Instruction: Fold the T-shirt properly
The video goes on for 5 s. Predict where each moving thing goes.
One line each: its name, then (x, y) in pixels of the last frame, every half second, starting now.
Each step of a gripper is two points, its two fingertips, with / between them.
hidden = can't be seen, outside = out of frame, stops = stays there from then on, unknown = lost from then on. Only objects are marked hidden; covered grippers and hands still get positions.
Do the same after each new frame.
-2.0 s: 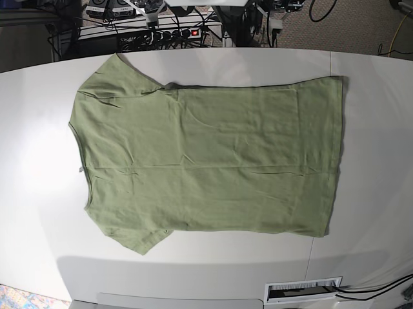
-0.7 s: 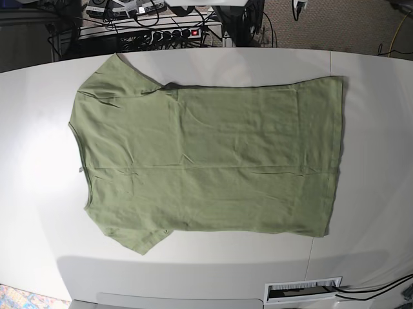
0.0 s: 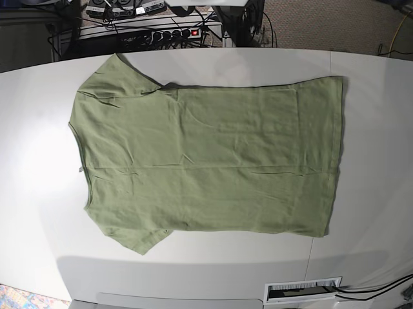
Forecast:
green T-shirt: (197, 156) (197, 156) (197, 156) (197, 156) (197, 156) (198, 157) (200, 157) (205, 150) stops
robot's left gripper: outside outside (335, 36)/(334, 35) (324, 67)/(324, 66) (334, 80)/(329, 70) (317, 84)/(314, 75) (316, 87)/(315, 86) (316, 75)/(316, 74) stops
robot's right gripper: outside (79, 8)/(79, 9) (74, 34)/(73, 34) (67, 58)/(67, 58) (59, 70)/(59, 70) (57, 67)/(54, 70) (55, 72)/(51, 75) (72, 58)/(66, 66) (102, 46)/(95, 58) (109, 44)/(101, 55) (114, 51)/(106, 63)

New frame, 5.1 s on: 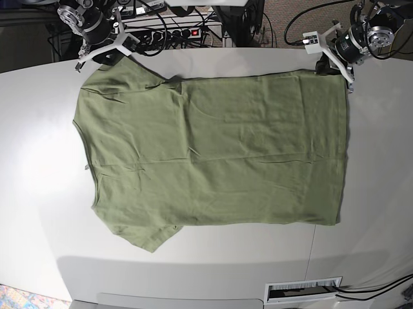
green T-shirt: (204, 149) (204, 147) (205, 144) (207, 143) (211, 145) (215, 147) (216, 149) stops
robot's left gripper: (316, 75)/(316, 74) (316, 75)/(315, 74) (316, 73)/(315, 72) (323, 56)/(323, 55) (328, 81)/(328, 80) (324, 127)/(323, 126) (327, 133)/(326, 132) (323, 130)/(322, 129) (323, 130)/(322, 129) (325, 133)/(320, 126) (330, 134)/(329, 133)
robot's right gripper: (114, 51)/(106, 63) (111, 55)/(108, 60) (111, 61)/(110, 62) (105, 46)/(104, 47) (95, 64)/(94, 65) (103, 102)/(101, 103) (104, 115)/(103, 116) (102, 126)/(101, 127) (95, 132)/(92, 134) (88, 135)/(82, 137) (100, 125)/(100, 125)

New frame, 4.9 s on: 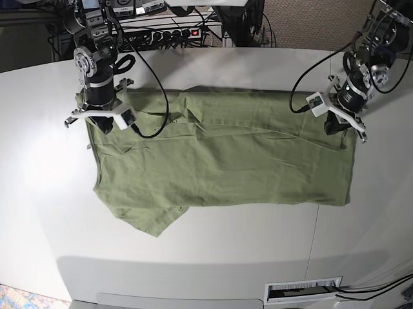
green T-shirt: (215, 152) (215, 152) (215, 151) (217, 143) (220, 135) (222, 127) stops
robot's left gripper: (327, 137)/(327, 136) (332, 120)/(332, 120) (325, 107)/(325, 106) (324, 89)/(324, 88) (336, 75)/(336, 74) (342, 157)/(342, 157) (366, 183)/(356, 175) (360, 181)/(349, 175) (363, 179)/(353, 174) (345, 174)/(344, 174) (344, 185)/(343, 184)
robot's right gripper: (99, 128)/(99, 128) (98, 121)/(98, 121) (95, 109)/(95, 110) (82, 87)/(82, 87) (81, 80)/(81, 80) (82, 102)/(82, 102) (95, 106)/(91, 109) (95, 106)/(90, 109) (95, 106)/(90, 109) (92, 120)/(88, 124) (86, 147)/(81, 150)

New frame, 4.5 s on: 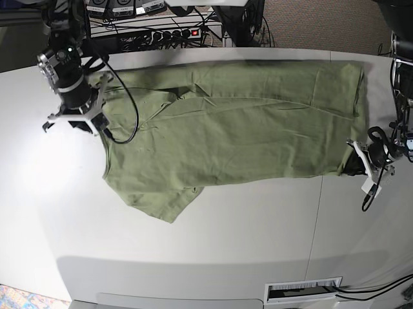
robot's left gripper: (345, 174)/(344, 174) (344, 185)/(343, 184) (350, 180)/(350, 179) (356, 174)/(355, 173) (356, 174)/(355, 173) (356, 174)/(355, 173) (356, 174)/(356, 173) (374, 169)/(373, 168) (359, 154)/(359, 153) stops
robot's right gripper: (92, 120)/(88, 124) (86, 147)/(81, 150) (107, 180)/(95, 187) (103, 202)/(92, 208) (121, 198)/(110, 203) (119, 191)/(113, 193) (108, 199)/(108, 199) (107, 198)/(107, 198) (137, 224)/(126, 231) (134, 201)/(123, 208) (124, 194)/(123, 194)

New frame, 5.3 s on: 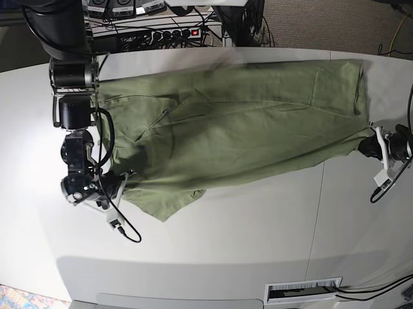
green T-shirt: (221, 127) (217, 125) (215, 121) (215, 115) (213, 112) (215, 106) (217, 103) (219, 102) (221, 101) (220, 100) (216, 97)
robot's left gripper: (360, 152)/(359, 151) (358, 147)/(357, 147) (372, 143)/(372, 142) (371, 130)/(370, 130) (364, 96)/(364, 96) (364, 96)/(364, 95) (368, 87)/(367, 86) (364, 88)/(364, 87) (361, 73)/(360, 72) (359, 52)/(358, 51) (350, 67)/(345, 61)
robot's right gripper: (115, 186)/(114, 186) (105, 191)/(104, 192) (108, 197)/(108, 197) (114, 186)/(114, 187) (113, 180)/(113, 180) (115, 169)/(114, 169) (113, 155)/(113, 155) (127, 155)/(126, 155) (128, 181)/(127, 182) (131, 160)/(131, 161) (137, 151)/(131, 157)

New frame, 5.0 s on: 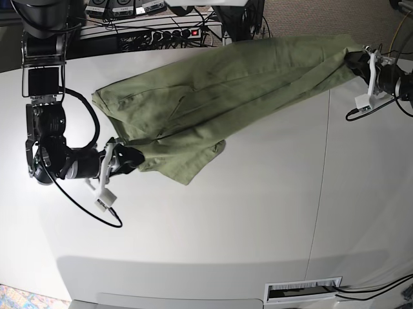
green T-shirt: (216, 97) (202, 98) (202, 107) stops
robot's left gripper: (350, 67)/(345, 61) (328, 78)/(324, 71) (326, 110)/(321, 102) (328, 113)/(323, 106) stops
robot's right gripper: (137, 151)/(131, 157) (172, 148)/(165, 155) (161, 159)/(153, 166) (130, 198)/(121, 204) (126, 187)/(116, 191) (128, 178)/(128, 178) (138, 180)/(137, 180) (132, 183)/(132, 183) (130, 187)/(120, 192) (132, 178)/(122, 182) (129, 175)/(129, 175)

